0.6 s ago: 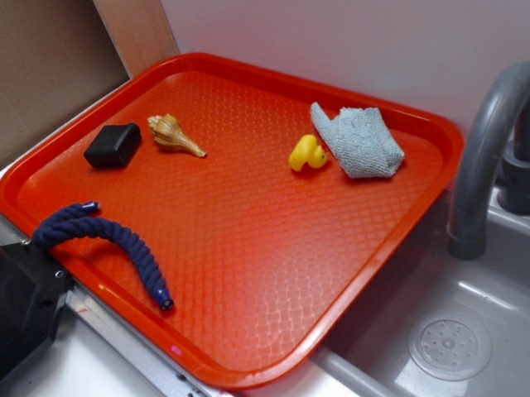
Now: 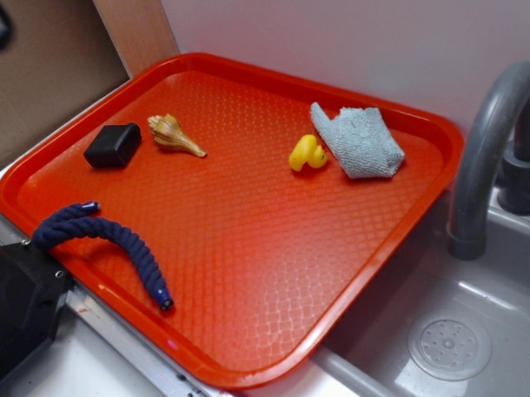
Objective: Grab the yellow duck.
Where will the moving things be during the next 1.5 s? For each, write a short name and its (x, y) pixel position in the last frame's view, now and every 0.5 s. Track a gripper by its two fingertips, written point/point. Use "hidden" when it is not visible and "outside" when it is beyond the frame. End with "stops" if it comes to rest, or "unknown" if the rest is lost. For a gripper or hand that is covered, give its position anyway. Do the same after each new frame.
robot's right gripper: outside/(12, 37) (136, 80)/(184, 94) (244, 128)/(295, 151) (298, 142)/(349, 168)

